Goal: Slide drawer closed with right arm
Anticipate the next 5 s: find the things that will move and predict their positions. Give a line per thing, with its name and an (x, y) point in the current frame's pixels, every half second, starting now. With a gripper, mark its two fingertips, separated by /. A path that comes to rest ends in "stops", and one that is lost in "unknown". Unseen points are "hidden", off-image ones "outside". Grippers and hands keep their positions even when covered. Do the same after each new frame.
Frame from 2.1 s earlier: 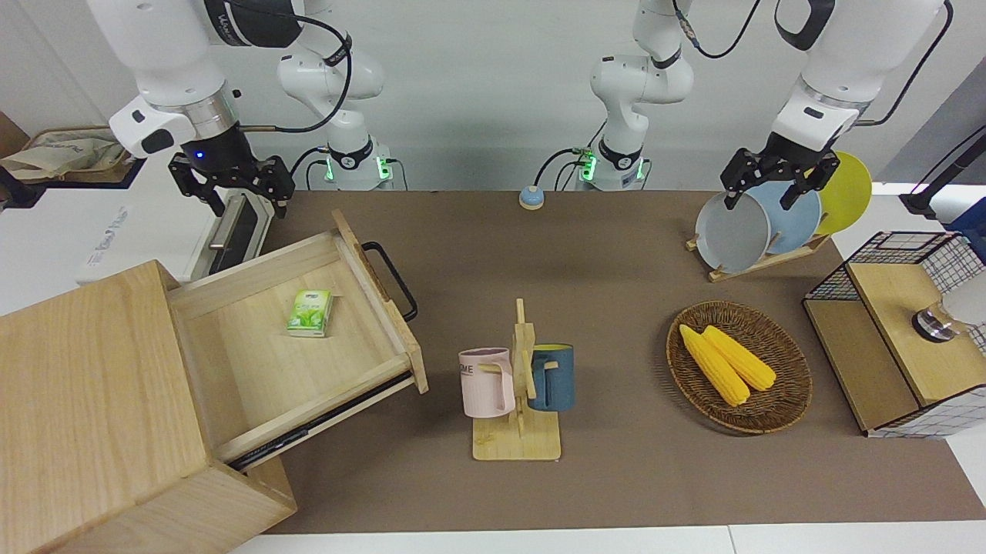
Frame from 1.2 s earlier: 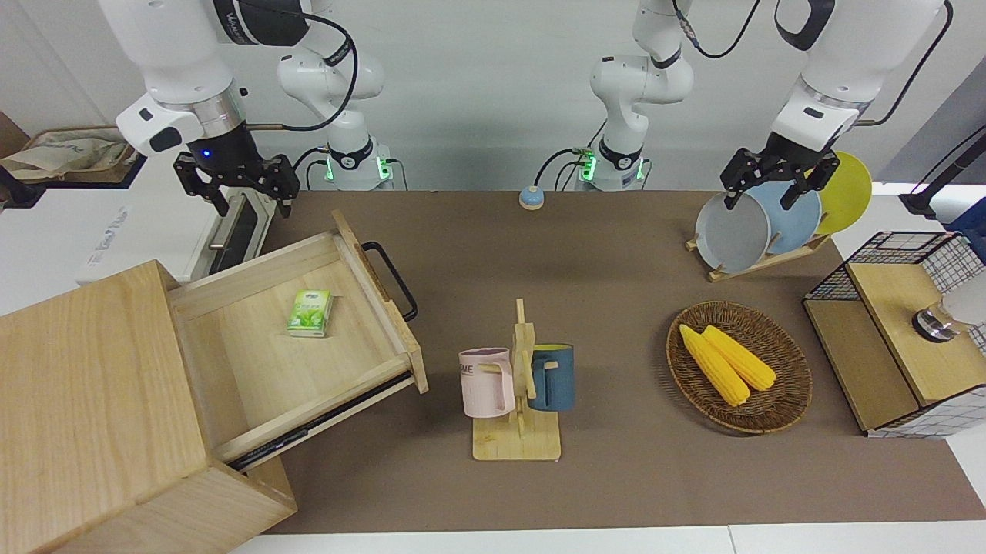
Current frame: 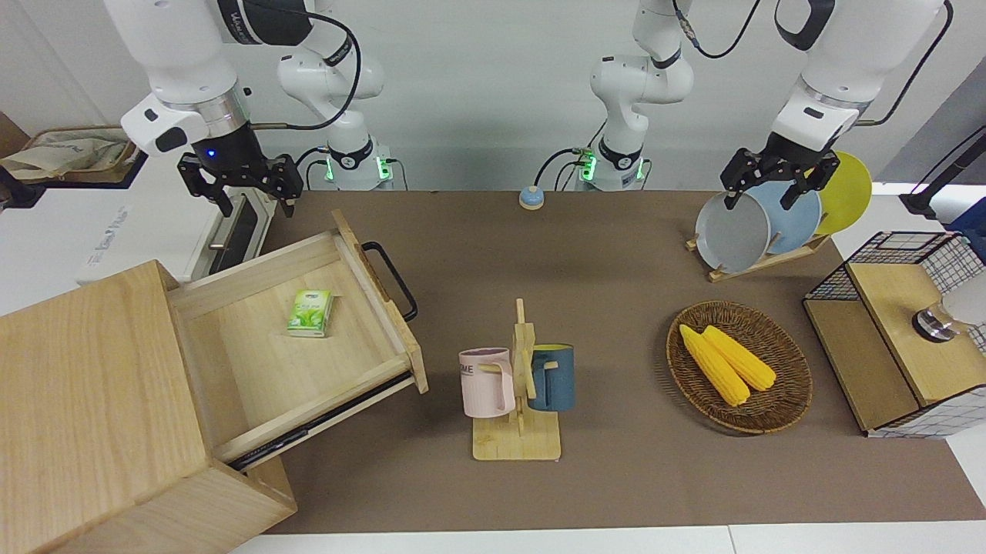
robot's right gripper: (245, 218)/(280, 218) (263, 217)/(263, 217) (264, 204)/(265, 204) (309, 192)/(309, 192) (366, 176)/(367, 176) (415, 194)/(415, 194) (437, 228)/(437, 228) (429, 248)/(430, 248) (426, 272)/(426, 272) (423, 292)/(424, 293) (415, 308)/(415, 309)

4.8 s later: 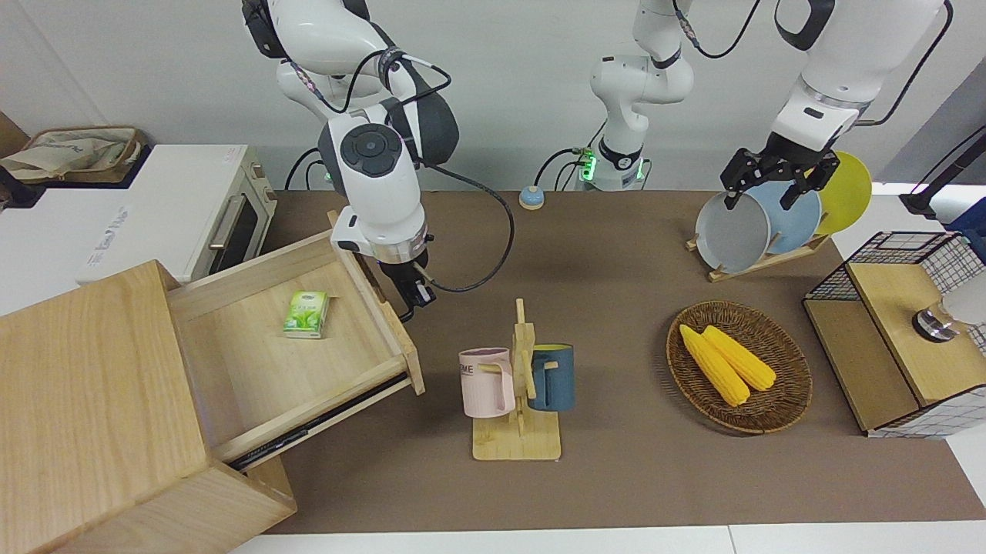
wooden drawer with black handle: (285, 340) (262, 350) (231, 364) (199, 379) (176, 391) (162, 397) (144, 405) (126, 413) (117, 417) stops
small green packet: (305, 315) (282, 324) (251, 338) (219, 353) (195, 363) (188, 366) hidden hidden hidden hidden hidden
robot's right gripper: (417, 301)/(417, 302) (401, 321)/(401, 321) (366, 333)/(366, 333) (340, 342)/(340, 342) (305, 355)/(305, 355) (278, 360)/(278, 360) (254, 362)/(254, 362) (254, 361)/(254, 361) (255, 361)/(255, 361) (308, 329)/(308, 330) (349, 282)/(350, 283)

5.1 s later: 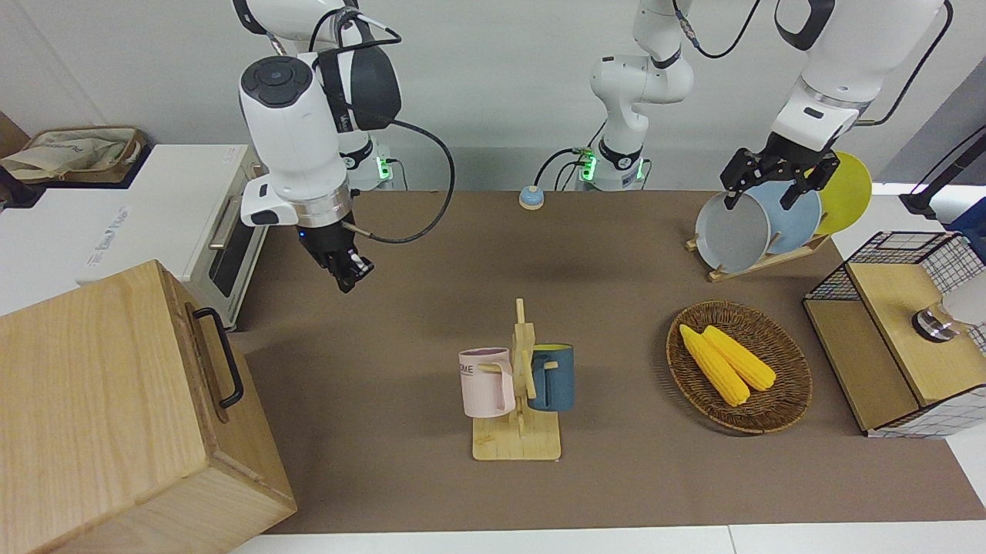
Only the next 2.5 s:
robot's right gripper: (350, 276)/(351, 276) (328, 238)/(328, 238) (282, 221)/(283, 221) (276, 222)/(279, 222) (231, 225)/(268, 222) (224, 223)/(283, 218)

